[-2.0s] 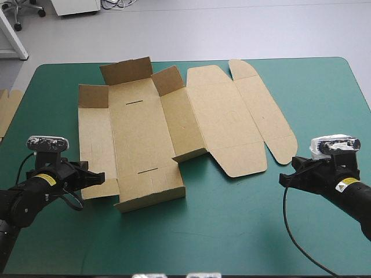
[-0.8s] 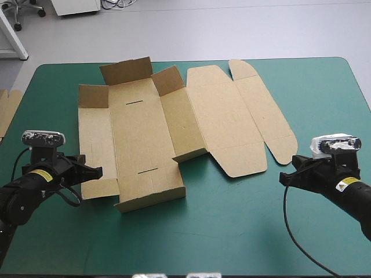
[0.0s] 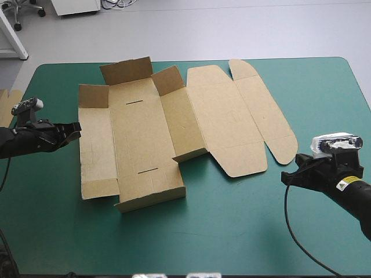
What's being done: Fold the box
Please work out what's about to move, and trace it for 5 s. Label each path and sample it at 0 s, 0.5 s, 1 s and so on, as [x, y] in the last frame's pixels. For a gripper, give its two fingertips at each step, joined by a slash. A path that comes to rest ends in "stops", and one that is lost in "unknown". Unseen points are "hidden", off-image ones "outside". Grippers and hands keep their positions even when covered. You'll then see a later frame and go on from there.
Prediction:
brown cardboard box: [180, 130] [180, 130] [180, 130] [180, 130] [180, 130] [180, 130] [183, 129] [190, 126] [199, 121] [206, 132] [206, 163]
left gripper: [80, 127]/[80, 136] [76, 140]/[67, 144] [75, 151]/[65, 157] [86, 150]/[76, 160] [95, 147]/[87, 160] [107, 149]/[98, 160] [109, 151]/[104, 156] [113, 141]/[111, 144] [123, 123]/[120, 126] [128, 103]/[126, 106] [143, 115]/[141, 113]
right gripper: [283, 178]/[297, 159] [282, 178]/[296, 161] [282, 180]/[296, 162] [282, 180]/[296, 162] [282, 180]/[296, 163] [282, 181]/[296, 164] [282, 181]/[296, 164] [282, 181]/[297, 164] [283, 181]/[298, 164] stops

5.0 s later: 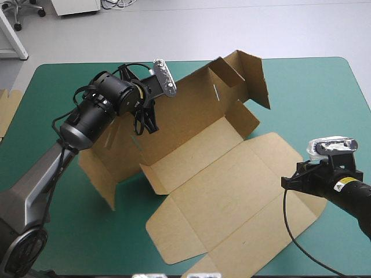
brown cardboard box: [206, 166] [194, 180] [194, 186] [193, 189] [191, 190] stops
left gripper: [145, 116]/[143, 114] [140, 140]/[129, 110] [145, 158]/[138, 123] [148, 164]/[141, 129] [147, 162]/[141, 129] [147, 160]/[140, 129] [148, 157]/[147, 131] stops
right gripper: [283, 182]/[298, 167] [279, 186]/[293, 170] [278, 175]/[292, 160] [273, 164]/[286, 152] [266, 155]/[277, 144] [259, 145]/[268, 137] [258, 144]/[266, 136] [264, 111]/[271, 102] [265, 82]/[271, 72] [249, 90]/[252, 79] [251, 98]/[253, 87]

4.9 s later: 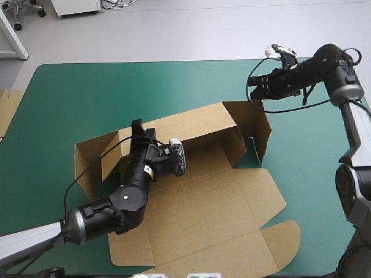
right gripper: [250, 96]/[253, 85] [253, 109]/[254, 98] [250, 120]/[253, 111] [243, 131]/[248, 123] [236, 142]/[244, 135] [230, 149]/[241, 143] [228, 148]/[239, 145] [226, 152]/[237, 154] [224, 149]/[236, 153] [223, 145]/[236, 151] [222, 142]/[235, 149]

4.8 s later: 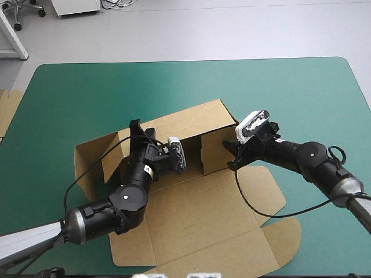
brown cardboard box: [187, 192] [187, 191] [187, 191] [187, 191] [191, 193] [193, 195] [194, 196] [194, 196] [195, 195] [194, 177] [195, 177]
left gripper: [148, 158]/[150, 133] [148, 158]/[150, 133] [148, 158]/[150, 133] [149, 158]/[150, 133] [156, 166]/[153, 139] [160, 176]/[132, 136] [138, 162]/[84, 118] [83, 104]/[57, 87] [82, 109]/[60, 100] [75, 107]/[54, 100] [76, 108]/[55, 100]
right gripper: [223, 143]/[235, 151] [220, 139]/[234, 147] [219, 136]/[232, 143] [223, 132]/[232, 139] [224, 132]/[232, 139] [224, 133]/[232, 138] [224, 133]/[232, 138] [224, 133]/[232, 138] [227, 134]/[234, 137] [238, 112]/[246, 113] [231, 107]/[239, 108]

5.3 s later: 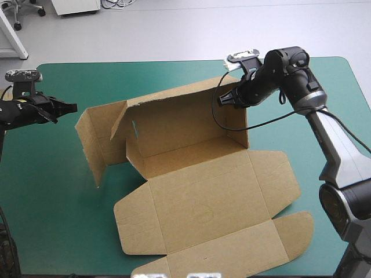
brown cardboard box: [195, 178] [198, 185] [200, 184] [198, 182] [196, 182] [196, 182] [197, 183] [200, 185] [208, 172] [212, 131] [207, 112]
left gripper: [76, 108]/[55, 100] [76, 108]/[55, 100] [77, 108]/[56, 100] [77, 108]/[56, 100] [77, 108]/[56, 100] [77, 108]/[56, 100] [77, 108]/[56, 100] [77, 108]/[56, 100] [77, 108]/[56, 100] [79, 106]/[64, 100] [83, 104]/[73, 99]
right gripper: [227, 105]/[235, 107] [224, 112]/[232, 113] [221, 122]/[233, 120] [222, 115]/[233, 115] [221, 114]/[231, 117] [219, 124]/[229, 124] [217, 124]/[227, 122] [224, 126]/[233, 125] [239, 118]/[245, 117] [262, 93]/[266, 90] [268, 79]/[272, 76]

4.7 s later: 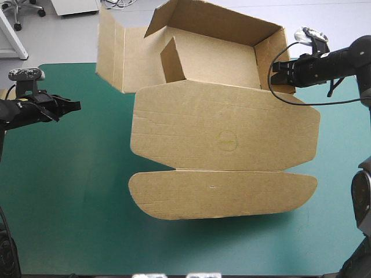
brown cardboard box: [212, 111] [202, 113] [192, 115] [183, 118] [178, 125] [194, 128] [206, 137] [207, 144] [203, 150] stops
left gripper: [79, 105]/[68, 100] [85, 103]/[77, 98] [91, 101]/[86, 97] [97, 98]/[95, 94] [103, 90]/[102, 87] [126, 85]/[125, 82] [136, 76]/[135, 73] [142, 84]/[142, 79] [147, 87]/[147, 82] [149, 78]/[149, 73] [156, 82]/[156, 77]
right gripper: [271, 81]/[275, 78] [265, 77]/[270, 75] [259, 74]/[264, 72] [253, 73]/[258, 70] [245, 78]/[250, 76] [246, 81]/[252, 78] [249, 84]/[254, 81] [248, 88]/[253, 85] [243, 93]/[249, 90] stops

